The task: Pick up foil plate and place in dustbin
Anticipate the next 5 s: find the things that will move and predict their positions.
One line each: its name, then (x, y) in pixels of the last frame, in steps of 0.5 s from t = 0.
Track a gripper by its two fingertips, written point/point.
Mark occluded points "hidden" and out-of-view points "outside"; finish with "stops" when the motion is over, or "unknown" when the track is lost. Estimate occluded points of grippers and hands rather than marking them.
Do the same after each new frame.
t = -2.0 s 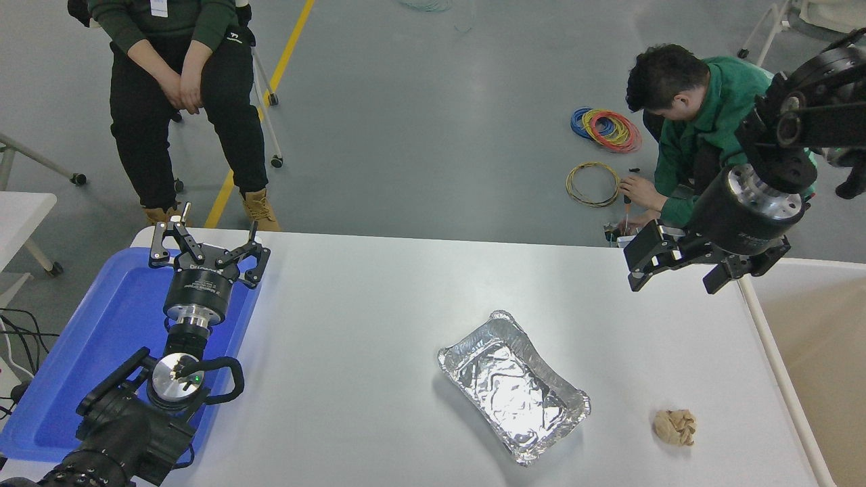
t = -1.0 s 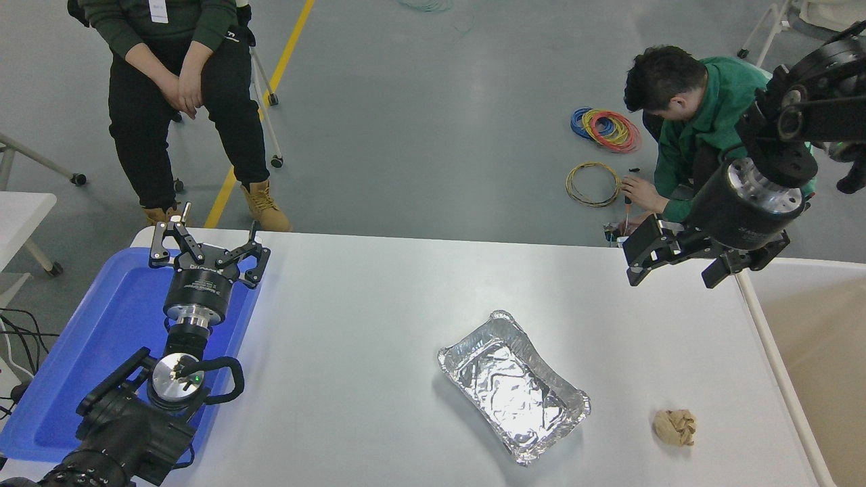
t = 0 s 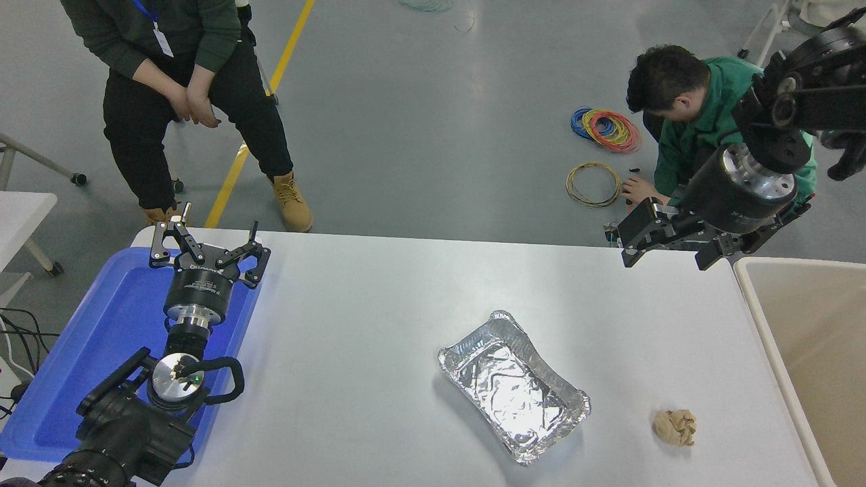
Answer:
aluminium foil tray: (513, 387) (513, 387) (513, 387) (513, 387) (513, 387) (513, 387) (513, 387) (513, 387) (506, 401) (519, 380) (553, 311)
robot's right gripper: (630, 261)/(698, 264) (636, 267)/(704, 272) (632, 313)/(693, 334) (604, 374)/(661, 400) (561, 397)/(613, 428) (552, 415)/(601, 448) (558, 422)/(597, 449) (562, 426)/(579, 437) (565, 434)/(565, 434) (573, 411)/(573, 411) (620, 325)/(620, 325)

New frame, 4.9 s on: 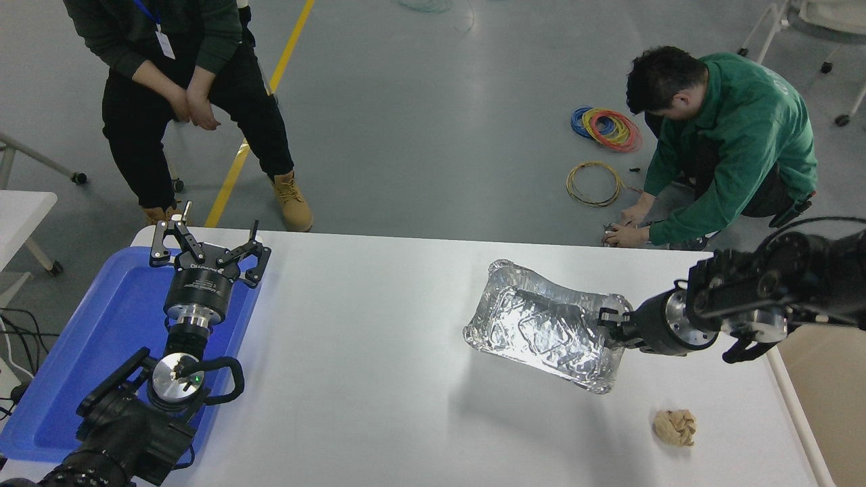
aluminium foil tray: (548, 326) (571, 251) (588, 197) (687, 184) (782, 196) (840, 254) (853, 310) (850, 342) (844, 354) hidden hidden
robot's right gripper: (611, 346)/(611, 346) (644, 255)/(644, 255) (667, 197)/(667, 197) (744, 175)/(744, 175) outside outside outside outside outside outside outside

